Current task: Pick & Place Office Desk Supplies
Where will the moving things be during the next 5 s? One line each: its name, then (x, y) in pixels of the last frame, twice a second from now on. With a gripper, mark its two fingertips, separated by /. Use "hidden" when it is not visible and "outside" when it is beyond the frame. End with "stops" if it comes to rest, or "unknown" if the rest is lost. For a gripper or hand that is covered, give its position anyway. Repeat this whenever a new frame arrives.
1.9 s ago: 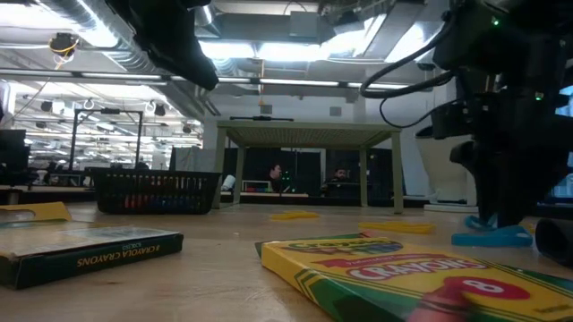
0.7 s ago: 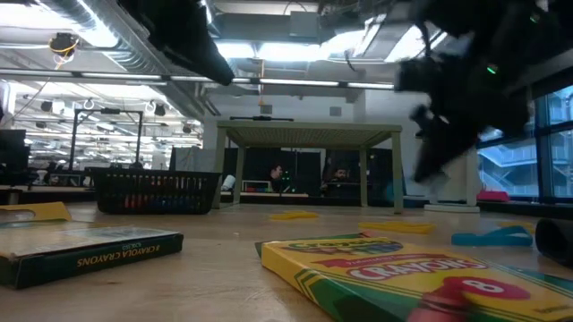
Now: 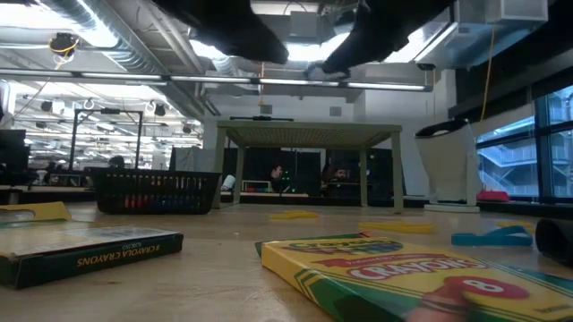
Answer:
blue rubber band: (327, 72) (324, 65) (320, 62) (313, 65) (306, 69) (250, 87) (196, 99) (155, 144) (145, 163) (153, 198) (154, 200)
robot's left gripper: (287, 58)/(289, 55) (306, 48)/(312, 47) (302, 57)/(308, 55) (305, 56)/(305, 56) (302, 66)/(302, 66) (253, 98)/(253, 98) (191, 85)/(192, 85) (149, 138)/(149, 138) (141, 156)/(141, 157) (139, 157)/(144, 160) (143, 152)/(151, 156)
robot's right gripper: (324, 71)/(324, 71) (319, 63)/(319, 63) (313, 53)/(313, 53) (313, 51)/(313, 52) (313, 49)/(314, 53) (328, 42)/(330, 52) (339, 57)/(340, 66) (338, 57)/(340, 66) (338, 57)/(340, 66) (343, 59)/(343, 70) (427, 142)/(427, 144)

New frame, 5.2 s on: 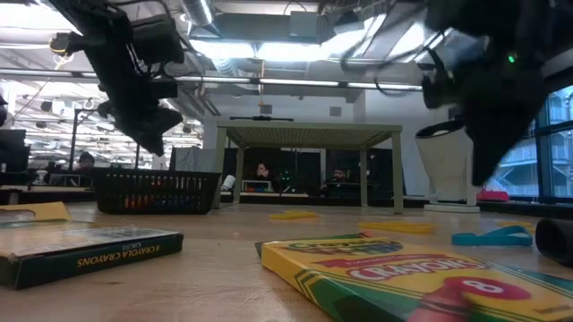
yellow rubber band: (521, 227) (521, 227) (521, 227) (520, 227) (478, 216) (403, 175) (343, 127) (312, 79) (323, 65) (329, 63) (324, 74)
robot's left gripper: (155, 152)/(162, 154) (188, 137)/(194, 137) (204, 120)/(210, 118) (206, 111)/(211, 107) (209, 103)/(214, 99) (215, 98)/(219, 92) (238, 61)/(237, 51) (272, 13)/outside (303, 24)/(305, 8) (310, 14)/(311, 3) (311, 10)/(311, 10)
robot's right gripper: (477, 186)/(478, 187) (492, 216)/(507, 215) (496, 228)/(509, 225) (497, 229)/(500, 228) (468, 214)/(468, 214) (393, 135)/(393, 135) (347, 61)/(347, 61) (322, 10)/(322, 10) outside outside outside

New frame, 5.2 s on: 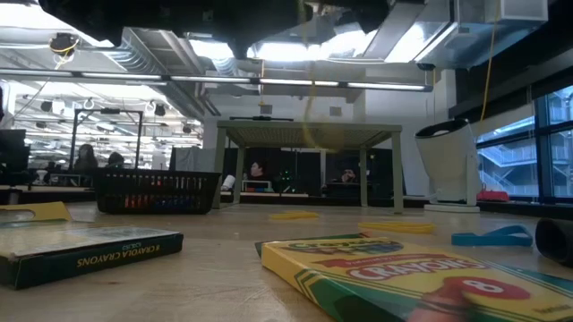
yellow rubber band: (322, 79) (271, 97) (191, 82) (163, 119) (143, 155) (140, 171) (151, 174) (156, 192) hidden hidden hidden
robot's left gripper: (310, 14)/(310, 13) (255, 51)/(256, 51) (186, 35)/(186, 35) (157, 73)/(157, 74) (140, 122)/(140, 122) (128, 143)/(136, 147) (143, 126)/(156, 129) (153, 142)/(165, 143) (154, 128)/(165, 130) (165, 127)/(174, 124) (196, 107)/(203, 98)
robot's right gripper: outside outside/(343, 22) outside/(344, 23) outside/(344, 23) outside/(344, 23) outside/(344, 22) outside/(344, 23) (355, 3)/(347, 27) (367, 20)/(359, 44) (370, 25)/(363, 49) (409, 111)/(406, 127)

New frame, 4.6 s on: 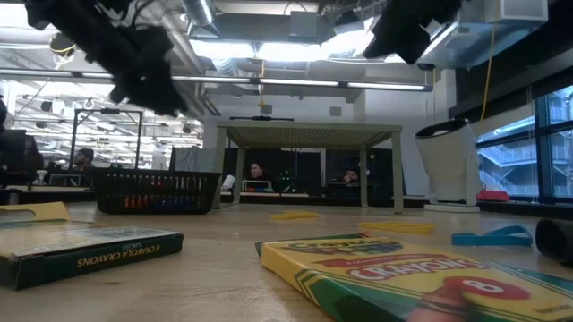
blue rubber band: (493, 237) (493, 237) (493, 237) (493, 237) (476, 229) (458, 222) (401, 154) (335, 71) (281, 4) hidden hidden
robot's left gripper: (179, 115)/(187, 109) (200, 111)/(206, 102) (226, 108)/(231, 99) (227, 107)/(233, 99) (227, 107)/(233, 99) (227, 107)/(233, 99) (227, 107)/(233, 99) (237, 70)/(236, 58) (248, 31)/(243, 9) outside outside
robot's right gripper: (374, 36)/(367, 59) (421, 123)/(416, 138) (520, 151)/(488, 169) (528, 201)/(491, 202) (520, 253)/(481, 242) (507, 240)/(503, 239) (348, 67)/(348, 68) (306, 24)/(306, 24) (292, 7)/(292, 8) outside outside

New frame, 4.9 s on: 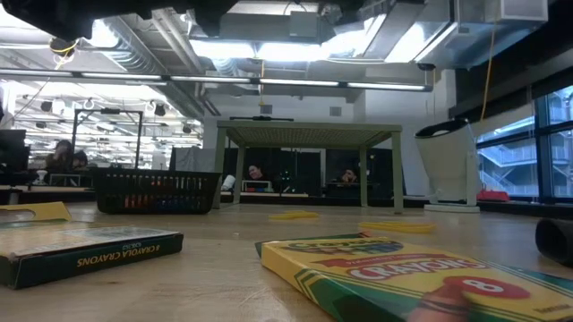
blue rubber band: hidden hidden hidden (231, 81) (138, 138) (124, 157) (132, 171) (135, 182) (138, 192) (140, 200) (140, 200)
robot's left gripper: outside outside outside (221, 68)/(221, 68) (138, 124)/(139, 124) (128, 141)/(129, 141) (133, 153)/(135, 154) (131, 151)/(141, 156) (172, 149)/(181, 145) (205, 113)/(210, 104) (206, 106)/(211, 97)
robot's right gripper: outside outside outside (325, 26)/(322, 44) (326, 29)/(323, 46) (326, 29)/(323, 46) (328, 33)/(325, 49) (338, 50)/(336, 64) (370, 104)/(368, 113) (421, 185)/(406, 187) (413, 243)/(387, 229)

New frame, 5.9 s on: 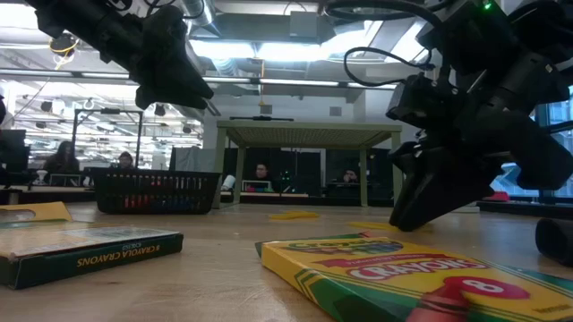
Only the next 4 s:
yellow rubber band: (390, 226) (379, 224) (350, 191) (295, 145) (283, 128) (268, 99) (272, 92) (278, 93) (278, 100)
robot's left gripper: (206, 106)/(211, 97) (217, 87)/(221, 77) (219, 67)/(216, 57) (250, 69)/(247, 63) (261, 55)/(255, 40) (261, 52)/(254, 30) (261, 41)/(259, 33) (261, 40)/(261, 40) (262, 51)/(262, 51)
robot's right gripper: (402, 240)/(396, 237) (386, 227)/(386, 227) (348, 174)/(348, 174) (298, 96)/(298, 96) (284, 61)/(284, 61) (272, 33)/(272, 33) (269, 26)/(269, 26) (269, 25)/(270, 27) outside/(300, 16)

